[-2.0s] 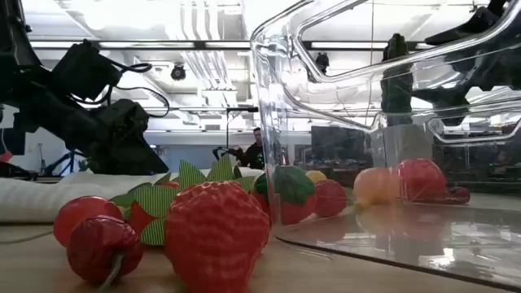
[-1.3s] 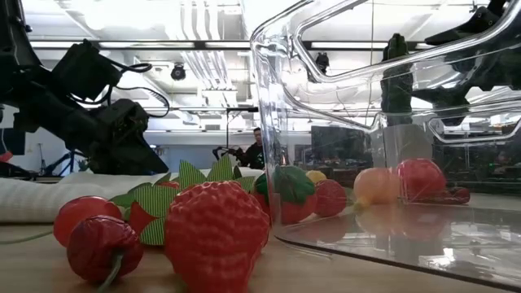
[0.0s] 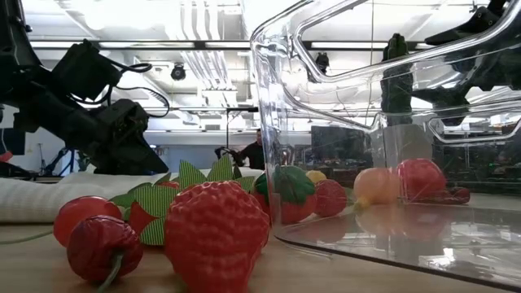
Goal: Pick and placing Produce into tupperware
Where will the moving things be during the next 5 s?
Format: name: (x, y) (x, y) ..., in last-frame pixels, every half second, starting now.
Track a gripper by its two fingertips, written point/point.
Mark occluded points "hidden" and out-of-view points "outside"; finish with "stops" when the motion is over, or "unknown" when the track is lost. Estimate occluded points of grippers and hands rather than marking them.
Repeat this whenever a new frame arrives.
robot's left gripper: (161, 189)/(166, 174) (160, 189)/(166, 174) (161, 189)/(166, 174) (161, 189)/(166, 174) (160, 189)/(166, 174) (161, 189)/(166, 174) (161, 189)/(166, 174) (166, 182)/(173, 168) (210, 76)/(203, 47) (201, 104)/(207, 98) (223, 66)/(239, 48)
robot's right gripper: (424, 47)/(407, 91) (424, 47)/(407, 91) (424, 47)/(407, 91) (424, 47)/(407, 91) (424, 47)/(407, 91) (401, 49)/(399, 85) (401, 42)/(400, 76) (422, 2)/(397, 31) (411, 13)/(389, 40) outside/(384, 15) outside/(379, 27)

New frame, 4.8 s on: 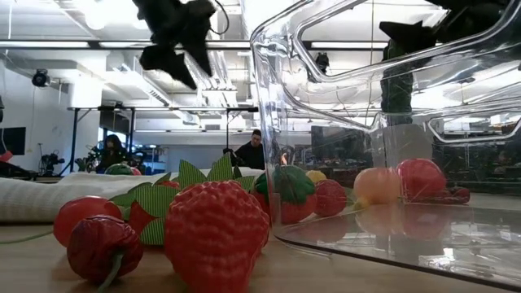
robot's left gripper: (197, 87)/(212, 75) (232, 58)/(247, 37) (166, 77)/(186, 73) (133, 85)/(152, 91) (137, 99)/(157, 102) (121, 112)/(141, 116) (121, 143)/(139, 148) (124, 167)/(139, 172) (127, 165)/(142, 170) (123, 173)/(140, 177) (125, 176)/(142, 179)
robot's right gripper: outside/(379, 26) outside/(379, 28) outside/(379, 30) outside/(379, 34) outside/(379, 34) outside/(379, 36) outside/(379, 36) outside/(379, 36) outside/(377, 44) stops

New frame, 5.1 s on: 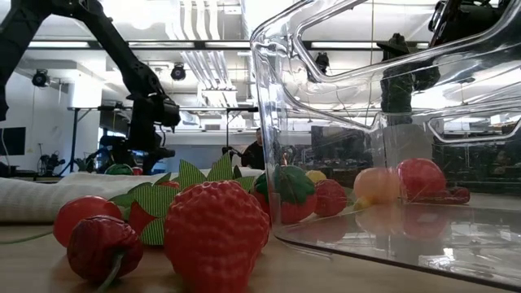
red toy tomato: (134, 177) (135, 177) (143, 169) (172, 139) (243, 63) (306, 19) (351, 33) (406, 123) (439, 173) (449, 181) (456, 187)
robot's left gripper: (125, 177)/(142, 180) (122, 179)/(139, 184) (125, 177)/(141, 181) (167, 147)/(181, 147) (248, 57)/(254, 42) (314, 27)/outside (356, 37)/outside (369, 65)/outside (279, 97)/(312, 49) (128, 72)/(154, 71) (110, 95)/(138, 91)
robot's right gripper: outside/(377, 44) outside/(377, 44) outside/(377, 44) outside/(377, 44) outside/(377, 44) outside outside outside outside outside outside

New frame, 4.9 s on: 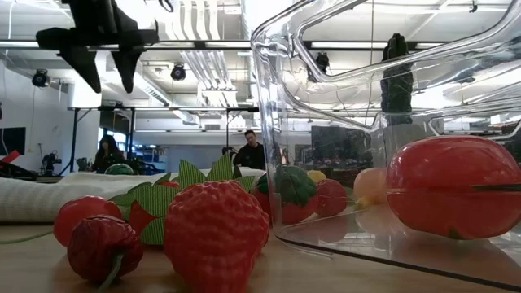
light green toy fruit: hidden hidden hidden hidden hidden hidden hidden hidden (366, 137) (419, 48) (483, 119)
robot's left gripper: (101, 93)/(129, 92) (155, 87)/(180, 74) (159, 101)/(183, 92) (157, 92)/(181, 83) (154, 81)/(173, 75) (154, 75)/(170, 69) (154, 76)/(170, 70) (154, 76)/(170, 70) (154, 77)/(170, 72) (154, 80)/(169, 76) (150, 89)/(164, 87)
robot's right gripper: outside outside outside (355, 101)/(384, 115) (355, 154)/(393, 161) (361, 185)/(402, 185) (363, 190)/(398, 189) (370, 190)/(395, 189) (347, 141)/(372, 144) (390, 23)/(412, 50) (446, 73)/(482, 103)

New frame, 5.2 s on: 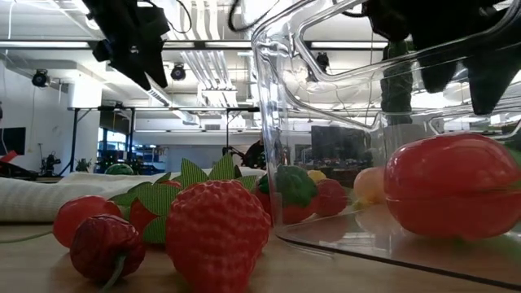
striped green toy watermelon: (119, 176) (119, 176) (119, 176) (119, 176) (119, 176) (119, 176) (117, 176) (113, 175) (108, 175) (86, 176) (70, 177)
robot's left gripper: (150, 91)/(165, 89) (120, 130)/(137, 136) (115, 156)/(135, 159) (113, 171)/(132, 176) (111, 170)/(131, 176) (109, 172)/(130, 177) (107, 168)/(127, 177) (121, 172)/(141, 177) (106, 179)/(136, 184) (89, 180)/(119, 183) (62, 176)/(95, 175)
robot's right gripper: (439, 91)/(482, 112) (389, 32)/(433, 67) (390, 34)/(430, 68) (388, 34)/(431, 68) (389, 33)/(430, 68) (396, 39)/(436, 70) (407, 44)/(443, 72) (416, 51)/(449, 74) (423, 51)/(455, 73) stops

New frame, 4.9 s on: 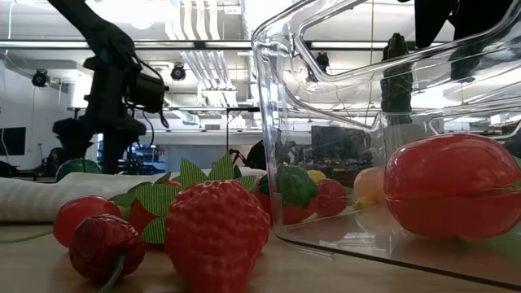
striped green toy watermelon: (79, 177) (34, 177) hidden hidden hidden hidden hidden hidden hidden hidden hidden
robot's left gripper: (73, 173)/(104, 173) (34, 180)/(71, 180) (16, 180)/(49, 177) (1, 157)/outside outside outside outside outside outside (27, 34)/outside outside
robot's right gripper: (425, 49)/(455, 72) (424, 49)/(453, 72) (424, 49)/(452, 72) (425, 49)/(449, 73) (428, 49)/(448, 73) (442, 47)/(452, 72) (449, 48)/(446, 72) (452, 47)/(446, 72) (454, 44)/(447, 70) outside/(445, 16) outside

